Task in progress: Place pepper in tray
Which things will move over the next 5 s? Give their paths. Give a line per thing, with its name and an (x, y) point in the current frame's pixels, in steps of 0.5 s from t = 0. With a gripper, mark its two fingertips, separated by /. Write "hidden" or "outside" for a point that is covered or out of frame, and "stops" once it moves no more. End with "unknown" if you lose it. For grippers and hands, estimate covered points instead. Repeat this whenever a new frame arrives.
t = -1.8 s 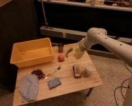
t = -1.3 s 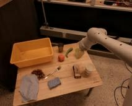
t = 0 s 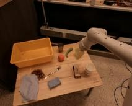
robot's right gripper: (76, 58)/(76, 45) (76, 56)/(76, 43) (74, 47)/(71, 35) (71, 47)/(68, 35) (68, 50)/(65, 40) (68, 52)/(65, 43) (70, 54)/(68, 45) (70, 55)/(67, 46) (68, 54)/(66, 50) (67, 54)/(66, 53) (67, 54)/(66, 53)

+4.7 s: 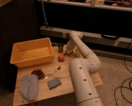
green pepper: (68, 52) (68, 52) (68, 52) (68, 52) (68, 52) (68, 52) (68, 52) (68, 52) (68, 53) (66, 52) (63, 47)
robot's right gripper: (67, 54)/(66, 53) (67, 54)/(66, 53) (67, 54)/(66, 53) (67, 54)/(66, 53) (67, 54)/(66, 53) (67, 54)/(66, 53) (67, 54)/(66, 53) (67, 54)/(66, 53) (67, 53)/(66, 52) (66, 53)/(65, 51) (63, 47)/(63, 46)

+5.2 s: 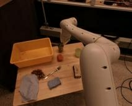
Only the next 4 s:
green pepper: (62, 44) (54, 39) (46, 42) (40, 47) (35, 51) (35, 53) (35, 54) stops
robot's right gripper: (62, 44)/(62, 43) (55, 37)/(54, 35) (47, 40)/(46, 39) (44, 47)/(39, 42) (40, 52)/(30, 43) stops

